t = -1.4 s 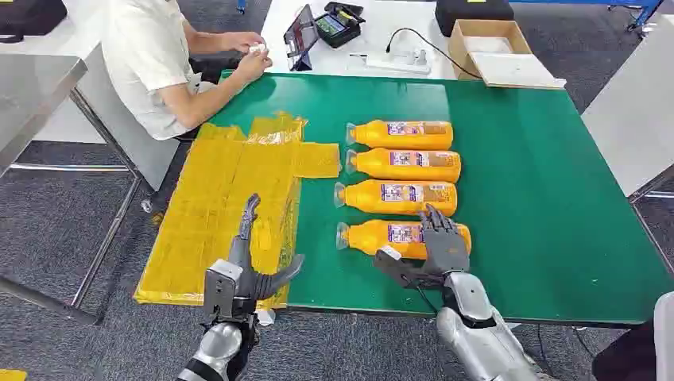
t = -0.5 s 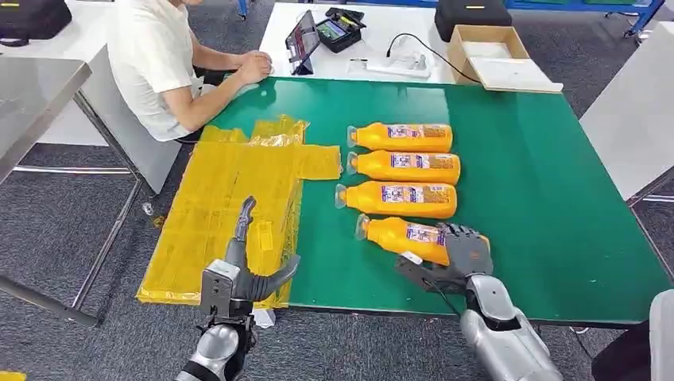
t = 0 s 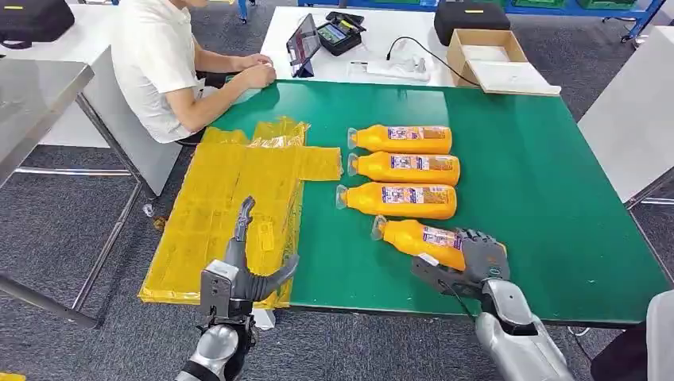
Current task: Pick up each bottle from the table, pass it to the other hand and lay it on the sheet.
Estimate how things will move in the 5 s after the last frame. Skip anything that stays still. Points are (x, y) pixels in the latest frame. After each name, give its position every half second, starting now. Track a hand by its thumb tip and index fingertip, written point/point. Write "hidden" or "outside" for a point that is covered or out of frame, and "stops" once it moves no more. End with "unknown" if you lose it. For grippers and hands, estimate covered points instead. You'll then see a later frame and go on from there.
orange detergent bottle: (440, 244) (420, 237) (399, 230) (368, 223) (330, 222) (312, 224) (307, 222) (305, 225) (306, 225) (319, 219) (308, 219)
left robot hand: (296, 256)/(250, 198) (306, 260)/(265, 200) (315, 265)/(280, 203) (324, 268)/(291, 209) (325, 262)/(286, 217) (318, 252)/(274, 217) (317, 252)/(280, 218) (318, 253)/(282, 220) (315, 253)/(279, 217) (311, 258)/(281, 214) (312, 259)/(283, 219)
right robot hand: (437, 270)/(459, 231) (418, 265)/(438, 223) (399, 259)/(416, 216) (374, 255)/(386, 208) (345, 255)/(352, 205) (329, 259)/(336, 209) (326, 261)/(330, 214) (323, 264)/(328, 217) (324, 264)/(330, 220) (338, 260)/(347, 214) (328, 261)/(335, 214)
human hand (seated person) on the left: (264, 64)/(273, 66) (262, 62)/(271, 64) (260, 59)/(269, 61) (258, 53)/(267, 56) (259, 51)/(268, 53) (264, 55)/(273, 54) (269, 48)/(277, 49) (268, 47)/(276, 48) (276, 82)/(284, 85) stops
human hand (seated person) on the right: (260, 62)/(272, 60) (258, 58)/(269, 55) (255, 55)/(267, 49) (253, 51)/(264, 45) (256, 36)/(266, 29) (284, 10)/(297, 4) (284, 11)/(295, 4) (269, 40)/(280, 35) (265, 54)/(278, 45) stops

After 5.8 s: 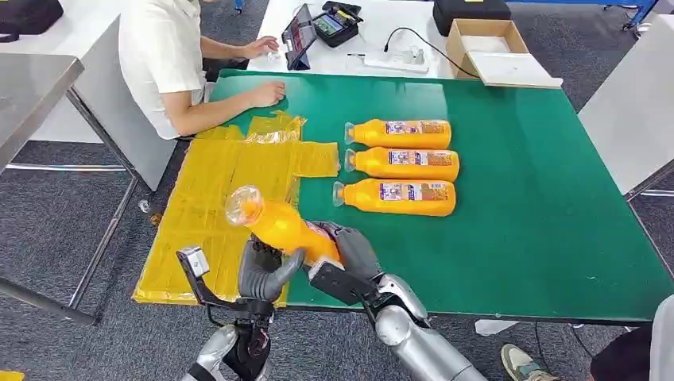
orange detergent bottle: (286, 231) (281, 231) (280, 232) (246, 224) (207, 207) (196, 200) (216, 209) (224, 211) (229, 210) (229, 208) (232, 195)
orange detergent bottle: (398, 197) (398, 197) (398, 197) (398, 197) (398, 197) (398, 197) (403, 213) (409, 237) (411, 248) stops
left robot hand: (301, 251)/(263, 228) (299, 251)/(263, 231) (301, 247)/(261, 228) (266, 234)/(217, 219) (229, 220)/(189, 194) (217, 217)/(196, 180) (232, 228)/(230, 187) (242, 231)/(244, 183) (262, 227)/(260, 170) (269, 223)/(249, 157) (258, 225)/(215, 152)
right robot hand: (312, 269)/(314, 222) (307, 270)/(307, 221) (298, 282)/(303, 208) (296, 285)/(312, 203) (318, 286)/(336, 196) (336, 289)/(348, 193) (334, 290)/(339, 197) (333, 289)/(338, 198) (334, 288)/(337, 200) (337, 293)/(347, 206) (350, 295)/(370, 211)
human hand (seated person) on the left: (276, 82)/(284, 85) (276, 82)/(284, 85) (276, 82)/(284, 85) (276, 81)/(284, 84) (306, 133)/(317, 136) (333, 183)/(345, 188) (338, 200)/(353, 206) (341, 213)/(361, 221) (340, 199)/(357, 203) (332, 161)/(342, 161) (315, 144)/(323, 149)
bystander's hand: outside outside outside (672, 148)/(669, 140) (641, 145)/(624, 130) (621, 140)/(593, 122) (649, 119)/(629, 107) (670, 101)/(658, 93) outside outside outside

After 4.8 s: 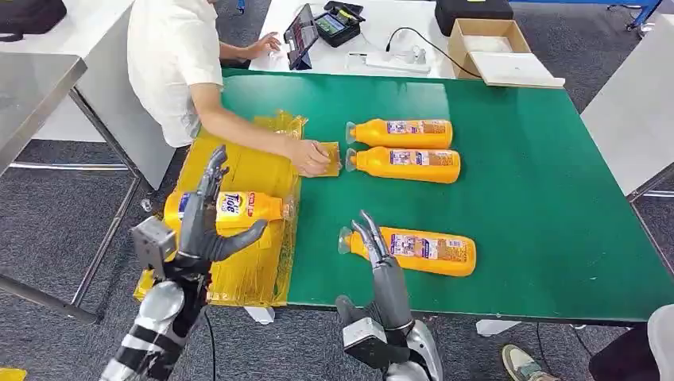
orange detergent bottle: (229, 208) (238, 176) (247, 144) (256, 112) stops
orange detergent bottle: (411, 248) (411, 245) (411, 242) (411, 239) (410, 239) (411, 235) (411, 232) (398, 234) (394, 223) (364, 204) (324, 212)
left robot hand: (263, 222)/(223, 147) (249, 229)/(201, 159) (235, 236)/(180, 170) (221, 243)/(158, 181) (221, 243)/(162, 186) (223, 245)/(168, 189) (226, 247)/(171, 193) (229, 249)/(176, 196) (249, 260)/(207, 215) (272, 265)/(237, 217) (282, 268)/(244, 214)
right robot hand: (341, 299)/(361, 212) (363, 289)/(383, 211) (384, 279)/(404, 211) (405, 268)/(425, 211) (402, 264)/(425, 208) (403, 261)/(427, 211) (409, 259)/(428, 218) (405, 263)/(417, 221) (390, 259)/(410, 218) (358, 243)/(385, 201) (332, 253)/(348, 206)
human hand (seated person) on the left: (322, 154)/(330, 160) (304, 128)/(312, 133) (286, 103)/(295, 106) (268, 78)/(278, 79) (288, 75)/(297, 76) (300, 74)/(309, 75) stops
human hand (seated person) on the right: (269, 49)/(280, 38) (258, 52)/(271, 42) (248, 54)/(261, 46) (238, 57)/(252, 51) (224, 69)/(235, 65) (216, 77)/(224, 74) (215, 78)/(223, 75) (212, 80)/(220, 77) (212, 76)/(220, 73) stops

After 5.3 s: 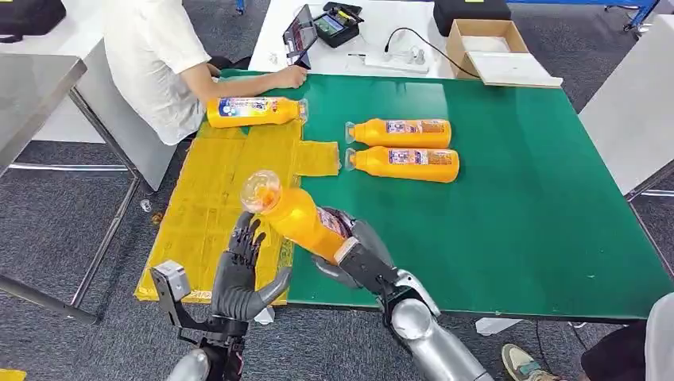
orange detergent bottle: (300, 217) (290, 215) (278, 218) (267, 223) (262, 221) (262, 220) (262, 218) (235, 214) (192, 210) (203, 214) (236, 219)
left robot hand: (288, 269)/(249, 213) (291, 265)/(247, 213) (294, 260)/(246, 218) (291, 256)/(243, 223) (286, 250)/(240, 222) (285, 246)/(239, 220) (282, 242)/(237, 218) (257, 236)/(207, 215) (214, 231)/(172, 203) (219, 238)/(203, 192) (254, 239)/(249, 193)
right robot hand: (316, 259)/(325, 208) (307, 254)/(313, 202) (298, 261)/(302, 204) (292, 269)/(293, 208) (287, 266)/(290, 206) (284, 269)/(287, 203) (279, 279)/(285, 199) (277, 285)/(285, 199) (277, 293)/(286, 202) (278, 304)/(286, 210) (280, 302)/(286, 208)
human hand (seated person) on the left: (298, 69)/(306, 72) (298, 69)/(306, 71) (298, 68)/(306, 71) (298, 68)/(306, 71) (298, 68)/(306, 71) (298, 68)/(306, 71) (298, 68)/(306, 71) (298, 68)/(306, 71) (298, 68)/(306, 71) (299, 69)/(307, 71) (285, 62)/(291, 66)
bystander's hand: outside outside outside outside outside outside outside outside (656, 185)/(639, 160) (651, 159)/(631, 140) (668, 143)/(652, 130)

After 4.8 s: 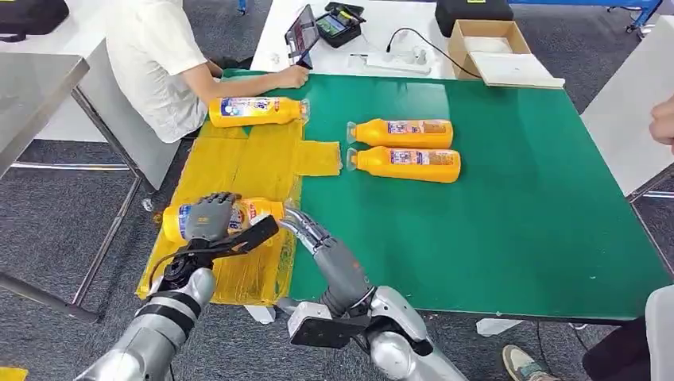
orange detergent bottle: (227, 219) (250, 220) (257, 221) (257, 220) (257, 220) (255, 210) (251, 167) (248, 140) stops
orange detergent bottle: (405, 164) (405, 164) (405, 164) (418, 200) (419, 237) (418, 247) (418, 246) (417, 242) (415, 231) (409, 223) (397, 219)
left robot hand: (244, 240)/(236, 195) (269, 238)/(269, 190) (289, 234)/(288, 193) (287, 242)/(269, 175) (284, 242)/(250, 168) (270, 253)/(223, 180) (256, 260)/(199, 192) (255, 259)/(195, 192) (259, 259)/(200, 193) (265, 264)/(212, 197) (276, 273)/(231, 206)
right robot hand: (279, 303)/(285, 208) (280, 301)/(286, 207) (282, 301)/(289, 208) (289, 307)/(300, 216) (296, 309)/(308, 220) (349, 294)/(366, 216) (405, 277)/(427, 213) (421, 268)/(444, 210) (427, 261)/(446, 212) (427, 259)/(441, 217) (412, 259)/(429, 217)
human hand (seated person) on the left: (300, 69)/(309, 72) (262, 51)/(264, 57) (337, 159)/(350, 154) (349, 198)/(360, 203) (343, 227)/(356, 235) (294, 224)/(313, 230) (263, 175)/(284, 180) (255, 76)/(266, 77) (272, 50)/(279, 48) (286, 64)/(294, 61) (285, 62)/(294, 60)

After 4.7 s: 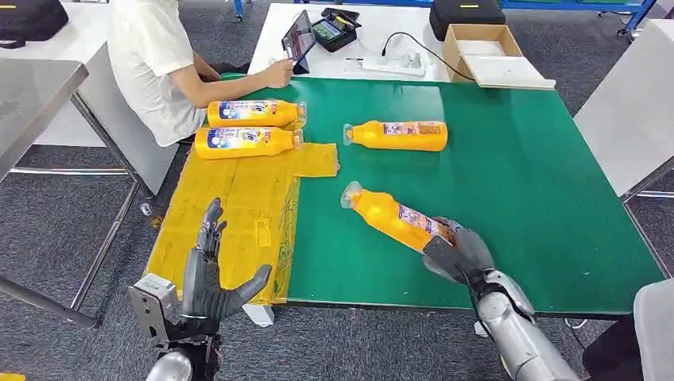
orange detergent bottle: (405, 222) (392, 216) (367, 213) (301, 221) (269, 238) (254, 246) (248, 249) (248, 249) (253, 246) (234, 221) (239, 221)
left robot hand: (268, 266)/(218, 199) (281, 278)/(240, 211) (296, 290)/(262, 222) (312, 297)/(279, 232) (311, 286)/(265, 223) (300, 273)/(254, 196) (276, 267)/(243, 193) (270, 271)/(245, 211) (281, 267)/(242, 212) (262, 237)/(216, 202) (271, 235)/(242, 198)
right robot hand: (424, 259)/(437, 218) (405, 258)/(424, 216) (377, 259)/(400, 214) (328, 267)/(342, 213) (304, 281)/(311, 222) (293, 296)/(299, 229) (286, 296)/(293, 232) (281, 298)/(290, 230) (278, 314)/(290, 228) (284, 339)/(282, 233) (284, 345)/(268, 233)

